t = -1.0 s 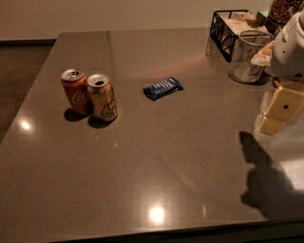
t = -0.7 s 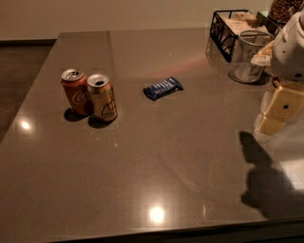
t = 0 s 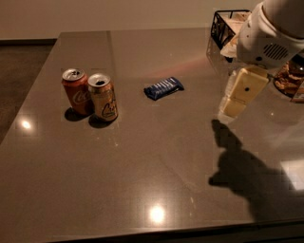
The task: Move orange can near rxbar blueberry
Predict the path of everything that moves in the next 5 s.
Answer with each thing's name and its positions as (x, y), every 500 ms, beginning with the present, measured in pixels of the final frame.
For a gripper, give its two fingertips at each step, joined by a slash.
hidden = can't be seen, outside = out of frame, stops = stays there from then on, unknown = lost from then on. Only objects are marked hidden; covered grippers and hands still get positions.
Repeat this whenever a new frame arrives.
orange can: (103, 98) (103, 98) (103, 98) (103, 98) (103, 98) (102, 98) (102, 98) (118, 91) (135, 84) (154, 83) (168, 83)
robot gripper: (223, 121)/(221, 53) (180, 120)/(187, 59) (137, 119)/(152, 65) (110, 118)/(131, 67) (91, 114)/(115, 68) (84, 110)/(106, 73) (85, 100)/(97, 83) (103, 91)/(114, 75) (120, 82)/(132, 67) (141, 79)/(151, 65) (155, 78)/(164, 65)

